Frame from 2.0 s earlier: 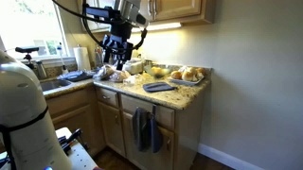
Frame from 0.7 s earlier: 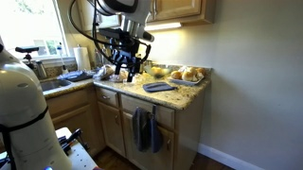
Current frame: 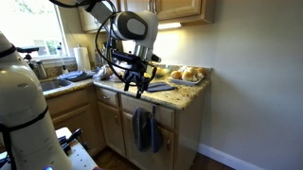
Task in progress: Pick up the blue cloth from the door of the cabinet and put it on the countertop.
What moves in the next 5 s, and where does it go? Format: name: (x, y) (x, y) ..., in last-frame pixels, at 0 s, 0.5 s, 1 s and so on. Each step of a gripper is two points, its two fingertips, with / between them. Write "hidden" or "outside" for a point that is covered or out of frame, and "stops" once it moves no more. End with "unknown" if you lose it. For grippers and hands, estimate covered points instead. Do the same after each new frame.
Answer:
gripper: (138, 98)/(127, 91) (142, 99)/(130, 93) (151, 113)/(139, 107) (153, 122)/(142, 115) (155, 122)/(143, 116) (155, 131)/(143, 125) (155, 133)/(143, 127) (158, 134)/(146, 129) (158, 135)/(147, 130) (160, 136)/(148, 131) (161, 135)/(150, 130)

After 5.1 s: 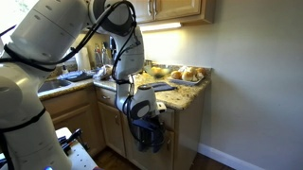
blue cloth mitt: (156, 136) (156, 136) (156, 135) (155, 135) (154, 135) (153, 135) (150, 134) (149, 131) (152, 126) (156, 114) (157, 99)
gripper: (162, 134)/(150, 130) (161, 131)/(149, 127) (158, 131)/(151, 128) (155, 131)/(153, 130) (155, 130)/(154, 130) (152, 131)/(151, 130) (150, 128)/(149, 127) (148, 124)/(147, 124) (151, 117)/(150, 116) (157, 104)/(156, 104) (160, 86)/(159, 86)

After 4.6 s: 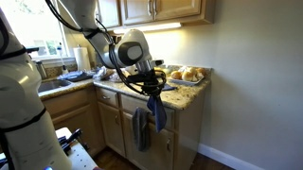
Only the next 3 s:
blue cloth mitt: (157, 111) (157, 96) (158, 89) (160, 89) stops
gripper: (158, 100)/(157, 100) (161, 83)/(159, 84) (163, 76)/(161, 77) (164, 80)/(162, 81) (170, 83)/(162, 86) (165, 82)/(153, 86) (162, 83)/(150, 86)

